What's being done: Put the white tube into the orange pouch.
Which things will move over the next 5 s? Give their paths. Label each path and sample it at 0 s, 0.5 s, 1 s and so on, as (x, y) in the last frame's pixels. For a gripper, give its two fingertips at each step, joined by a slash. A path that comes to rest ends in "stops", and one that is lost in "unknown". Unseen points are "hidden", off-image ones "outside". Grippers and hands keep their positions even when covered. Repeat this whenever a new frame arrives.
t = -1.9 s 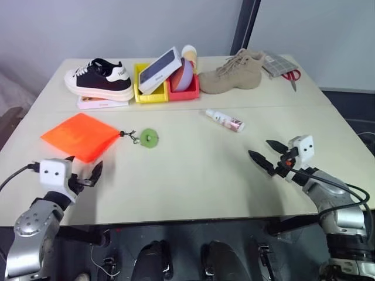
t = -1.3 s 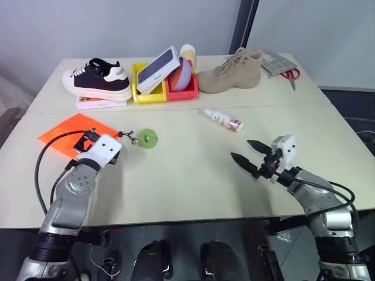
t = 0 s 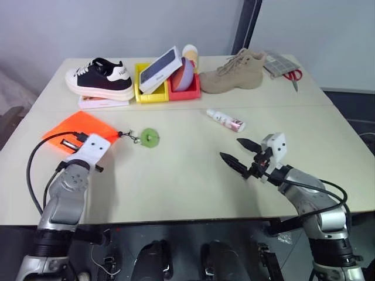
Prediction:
orange drawstring pouch: (82, 136) (108, 141) (130, 150) (124, 150) (124, 152) (126, 152) (127, 152) (127, 151) (126, 154) (123, 154) (119, 160)
white tube: (227, 121) (229, 121) (227, 121) (225, 120) (224, 120) (211, 142) (194, 164) (169, 161) (151, 152) (143, 152) (137, 159)
green ring pull tab: (150, 138) (152, 137) (166, 141) (164, 141) (164, 141) (164, 141) (163, 141) (165, 141) (164, 141) (163, 141) (159, 143)
left gripper: (94, 145)/(104, 153) (133, 144)/(137, 147) (158, 154)/(162, 156) (142, 163)/(145, 163) (145, 159)/(148, 160) (145, 158)/(147, 159) (148, 155)/(150, 156) (151, 155)/(152, 157) (151, 160)/(153, 162) (147, 167)/(149, 168) (134, 183)/(137, 184)
right gripper: (220, 152)/(237, 139) (226, 144)/(244, 132) (230, 134)/(248, 123) (229, 132)/(245, 122) (230, 129)/(239, 123) (221, 151)/(229, 144) (207, 174)/(214, 165) (178, 170)/(186, 162) (160, 162)/(167, 153) (154, 163)/(167, 146) (173, 163)/(187, 146)

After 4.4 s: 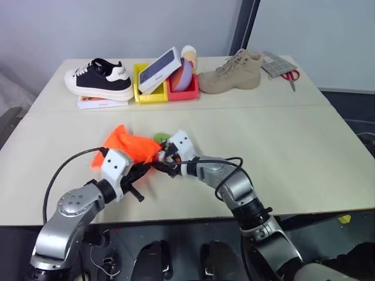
orange drawstring pouch: (124, 153) (120, 159) (120, 159) (121, 157) (127, 156) (132, 154) (134, 153) (135, 152) stops
white tube: (145, 150) (138, 157) (136, 160) (135, 160) (138, 158) (140, 157) stops
green ring pull tab: (164, 140) (160, 143) (158, 144) (160, 142) (183, 130) (195, 118) (191, 110) (187, 102) (184, 96) stops
left gripper: (149, 163)/(152, 165) (136, 179)/(140, 181) (125, 172)/(133, 179) (115, 164)/(128, 172) (121, 150)/(134, 157) (137, 139)/(148, 148) (152, 134)/(162, 148) (168, 129)/(176, 149) (165, 126)/(175, 143) (164, 124)/(174, 141) (166, 123)/(175, 140)
right gripper: (151, 163)/(163, 146) (169, 163)/(183, 146) (162, 154)/(177, 140) (162, 148)/(169, 141) (186, 135)/(189, 133) (199, 123)/(202, 120) (196, 115)/(199, 112) (193, 108)/(196, 104) (189, 102)/(193, 99) stops

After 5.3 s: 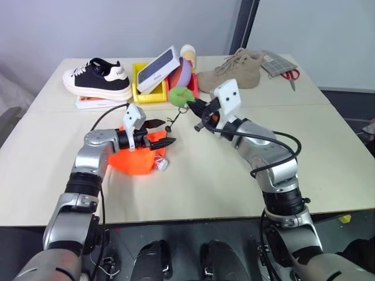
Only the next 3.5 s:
orange drawstring pouch: (136, 151) (137, 151) (135, 151) (132, 151) (131, 150) stops
green ring pull tab: (181, 97) (180, 98) (184, 98) (190, 99) (191, 108) (193, 137) stops
left gripper: (166, 122)/(176, 139) (168, 121)/(175, 133) (165, 129)/(170, 139) (160, 141)/(163, 147) (155, 142)/(158, 149) (139, 131)/(149, 142) (115, 139)/(130, 147) (118, 140)/(133, 149)
right gripper: (186, 102)/(190, 100) (185, 103)/(189, 100) (189, 104)/(193, 101) (195, 105)/(198, 102) (194, 114)/(199, 109) (184, 147)/(195, 137) (166, 166)/(168, 163) (148, 157)/(151, 155)

